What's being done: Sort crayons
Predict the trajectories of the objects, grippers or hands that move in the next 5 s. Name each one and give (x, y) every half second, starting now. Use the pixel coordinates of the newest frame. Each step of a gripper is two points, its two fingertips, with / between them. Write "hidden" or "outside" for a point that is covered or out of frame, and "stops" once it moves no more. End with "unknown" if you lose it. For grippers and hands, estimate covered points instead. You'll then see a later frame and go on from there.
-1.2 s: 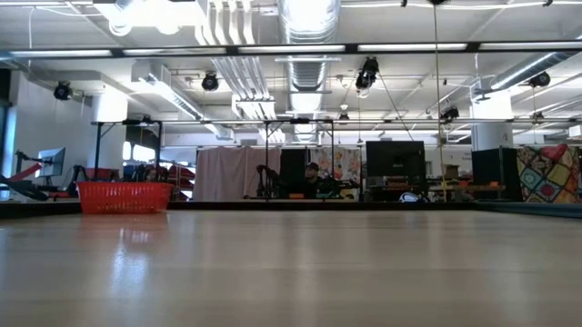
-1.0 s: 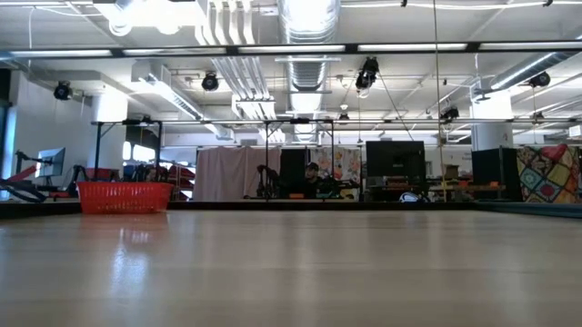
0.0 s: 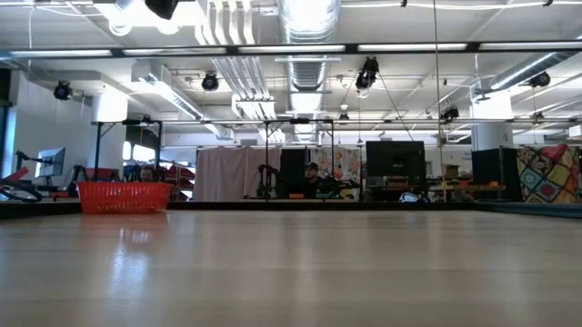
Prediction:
robot's left gripper: outside (186, 45)/(185, 42) (165, 65)/(164, 62) (151, 65)/(150, 63) (146, 54)/(144, 51) (139, 64)/(136, 61) (140, 50)/(137, 47) (123, 29)/(118, 25) (123, 33)/(118, 29) (126, 40)/(121, 36) (126, 39)/(121, 34)
robot's right gripper: outside (464, 16)/(461, 19) (465, 58)/(462, 60) (483, 53)/(480, 55) (462, 70)/(460, 73) (455, 83)/(453, 85) (465, 66)/(462, 68) stops

